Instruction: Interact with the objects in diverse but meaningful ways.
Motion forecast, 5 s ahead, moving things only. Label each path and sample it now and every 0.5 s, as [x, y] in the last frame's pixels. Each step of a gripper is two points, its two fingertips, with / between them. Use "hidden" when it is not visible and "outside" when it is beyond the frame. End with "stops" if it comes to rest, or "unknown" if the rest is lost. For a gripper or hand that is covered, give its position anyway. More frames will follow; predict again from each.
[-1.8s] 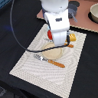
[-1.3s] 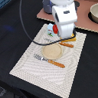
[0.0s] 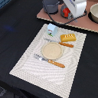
red toy tomato: [67, 12] [68, 6] [68, 3] [69, 4] [69, 6] [70, 8] [70, 9] [70, 9] [70, 9] [69, 10] [68, 10]
gripper: [70, 14]/[67, 11] [70, 9]/[68, 6] [71, 5]/[68, 3] [72, 5]/[69, 3] [71, 7]/[69, 5] [74, 1]/outside outside outside [75, 0]/outside [73, 8]/[72, 5] [74, 15]/[74, 12]

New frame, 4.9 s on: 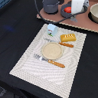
yellow toy bread loaf: [68, 38] [68, 38] [68, 38] [68, 38] [68, 38] [68, 38] [69, 37] [71, 35] [73, 33] [73, 38] [73, 42]
gripper: [74, 13]/[74, 10] [73, 21]/[73, 18] [71, 29]/[72, 26] [69, 34]/[69, 31] [67, 37]/[67, 34] [67, 38]/[67, 35] [66, 38]/[67, 35] [66, 38]/[67, 35] [72, 33]/[73, 30] [78, 27]/[79, 23] [73, 36]/[74, 32]

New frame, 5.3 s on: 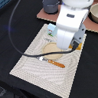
yellow toy bread loaf: [73, 45] [65, 49] [60, 49] [57, 48] [56, 49] [55, 51] [52, 48] [53, 49] stops
gripper: [67, 42]/[69, 38] [59, 48]/[61, 44] [55, 46]/[57, 42] [53, 46]/[55, 42] [54, 50]/[55, 46] [52, 49]/[54, 45] [50, 47]/[51, 43] [50, 49]/[52, 45] [50, 50]/[52, 46] [54, 48]/[55, 44] [58, 31]/[60, 27]

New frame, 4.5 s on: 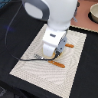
gripper: [54, 48]/[55, 44] [58, 31]/[60, 27] [58, 14]/[58, 11] [57, 11]/[55, 8] [56, 17]/[53, 14] [57, 17]/[53, 15] [57, 18]/[54, 16] [57, 20]/[53, 18] [56, 23]/[53, 21] [56, 26]/[52, 24] [56, 27]/[52, 25]

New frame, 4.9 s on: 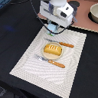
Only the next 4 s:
light blue milk carton: [52, 30] [53, 30] [55, 30] [49, 38] [42, 47] [35, 57] [28, 66] [28, 67] [28, 67]
gripper: [56, 27]/[52, 25] [56, 27]/[52, 25] [59, 26]/[55, 24] [54, 33]/[51, 31] [46, 43]/[43, 40] [38, 54]/[35, 50] [30, 63]/[28, 59] [28, 65]/[26, 61] [29, 65]/[27, 60]

